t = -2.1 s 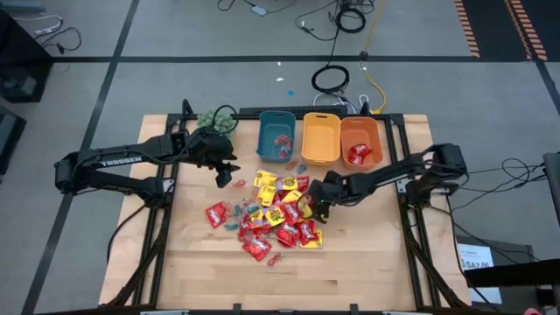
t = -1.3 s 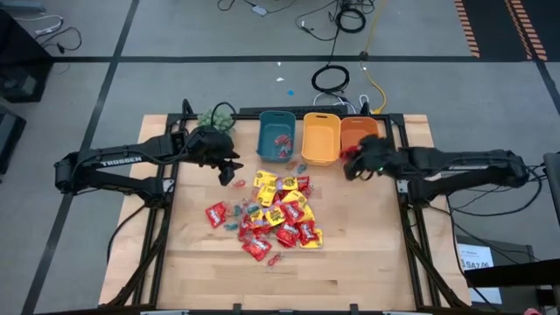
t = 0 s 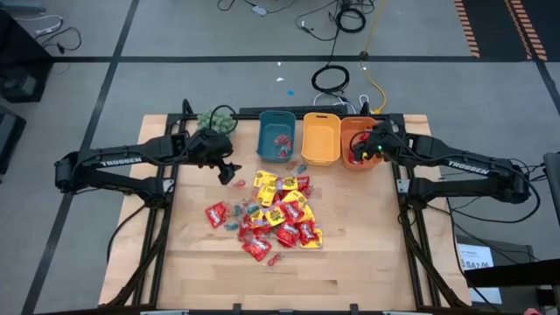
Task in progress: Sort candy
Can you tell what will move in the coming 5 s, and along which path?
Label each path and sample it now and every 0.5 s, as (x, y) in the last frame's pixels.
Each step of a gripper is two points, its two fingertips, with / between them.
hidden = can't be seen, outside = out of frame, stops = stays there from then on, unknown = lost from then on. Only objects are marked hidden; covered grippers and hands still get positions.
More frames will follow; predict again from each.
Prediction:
yellow candy packet: (274, 215) (274, 215) (274, 215) (275, 216) (278, 219) (279, 222) (279, 222) (280, 223) (283, 210) (298, 168) (309, 141)
robot's left gripper: (233, 151)/(241, 167) (244, 155)/(251, 170) (269, 192)/(272, 210) (276, 200)/(282, 217) (280, 200)/(285, 216) (275, 207)/(280, 223) (272, 209)/(278, 224) (275, 217)/(276, 220) (278, 210)/(278, 210) (294, 162)/(294, 162) (309, 118)/(310, 120)
robot's right gripper: (357, 143)/(372, 139) (358, 155)/(372, 151) (359, 158)/(372, 153) (361, 163)/(373, 156) (366, 164)/(377, 156) (367, 164)/(378, 157) (367, 165)/(378, 157) (367, 165)/(378, 157) (367, 165)/(378, 156) (366, 163)/(377, 156) (364, 156)/(376, 151)

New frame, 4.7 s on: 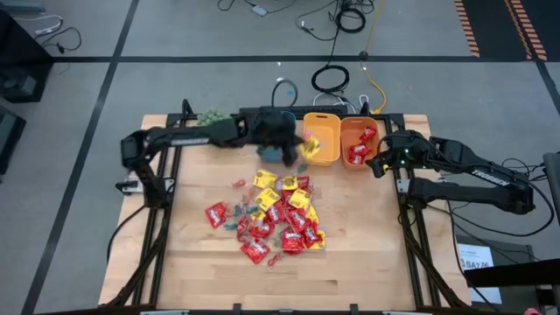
yellow candy packet: (265, 179) (265, 179) (265, 179) (265, 179) hidden (270, 179) (268, 173) (273, 156) (306, 126) (317, 145) (317, 145)
robot's left gripper: (303, 140)/(304, 140) (314, 112)/(317, 119) (304, 111)/(308, 121) (268, 130)/(275, 137) (259, 160)/(269, 165) (267, 177)/(276, 182) (268, 184)/(268, 184) (275, 161)/(275, 161) (315, 124)/(316, 125) (325, 120)/(329, 127) (311, 121)/(316, 129)
robot's right gripper: (365, 162)/(376, 155) (364, 154)/(376, 151) (365, 150)/(378, 148) (364, 151)/(377, 148) (363, 155)/(376, 149) (362, 159)/(373, 153) (361, 161)/(372, 155) (359, 159)/(370, 152) (358, 156)/(369, 152) stops

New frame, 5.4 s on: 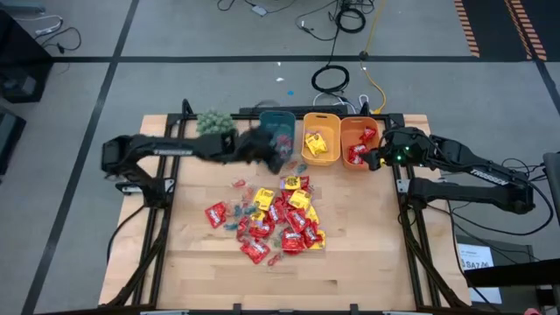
yellow candy packet: (263, 199) (263, 201) (275, 179) (287, 156) (299, 133) (311, 130) (316, 131) stops
robot's left gripper: (274, 149)/(281, 154) (264, 186)/(271, 191) (263, 197)/(264, 197) (271, 173)/(271, 173) (299, 131)/(299, 131) (325, 111)/(328, 115) (322, 113)/(326, 121) (320, 114)/(324, 122) (299, 123)/(302, 132) (260, 167)/(263, 176) (243, 175)/(245, 184)
robot's right gripper: (358, 155)/(369, 151) (358, 159)/(368, 153) (359, 161)/(369, 156) (359, 162)/(370, 156) (359, 160)/(370, 155) (360, 156)/(372, 154) (360, 154)/(372, 153) (360, 155)/(372, 153) (343, 160)/(351, 153) (325, 194)/(328, 179) (303, 205)/(306, 190)

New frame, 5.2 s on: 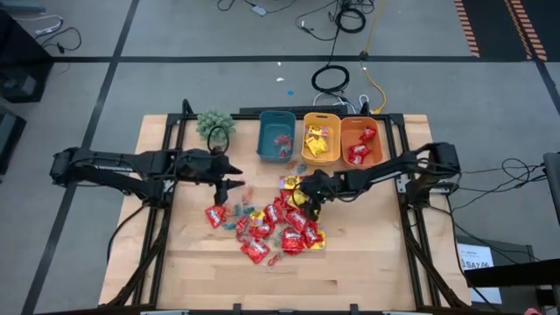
yellow candy packet: (299, 198) (306, 170) (312, 147) (313, 149) (314, 151) stops
robot's left gripper: (243, 173)/(245, 183) (240, 177)/(240, 186) (238, 168)/(239, 177) (239, 174)/(238, 184) (239, 166)/(240, 175) (237, 158)/(239, 166) stops
robot's right gripper: (299, 206)/(303, 194) (301, 190)/(302, 189) (321, 130)/(323, 129) (319, 128)/(331, 125) (324, 111)/(334, 107) (324, 116)/(330, 108) (323, 119)/(326, 110) (325, 117)/(325, 117) (319, 118)/(319, 117) (319, 116)/(319, 113) (333, 116)/(337, 111)

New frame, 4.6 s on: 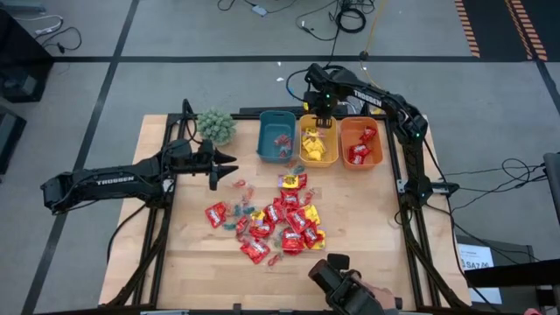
small red wrapped candy: (308, 197) (308, 197) (308, 197) hidden hidden hidden (283, 179) (278, 155) (275, 142) stops
robot's right gripper: (319, 115)/(320, 110) (333, 118)/(337, 113) (331, 157)/(336, 154) (312, 193)/(314, 191) (305, 187)/(313, 183) (304, 204)/(309, 199) (299, 178)/(299, 178) (276, 118)/(279, 115) (275, 117)/(285, 107) (293, 129)/(304, 121) (302, 173)/(312, 165)

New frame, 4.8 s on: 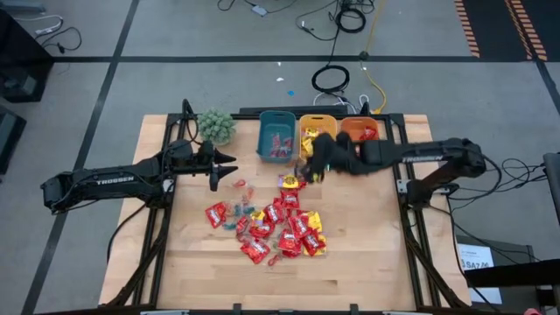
yellow candy packet: (288, 181) (288, 181) hidden hidden hidden hidden (302, 162) (317, 149) (322, 149) stops
small blue wrapped candy: (298, 170) (298, 170) hidden hidden hidden hidden hidden (283, 178) (283, 178) (283, 178) hidden
robot's right gripper: (306, 158)/(315, 150) (289, 182)/(298, 176) (277, 176)/(286, 170) (283, 177)/(284, 177) (277, 176)/(277, 176) (274, 169)/(274, 169) (296, 145)/(296, 145) (312, 129)/(315, 128) (303, 147)/(308, 142) (280, 177)/(284, 171) (278, 180)/(282, 176)

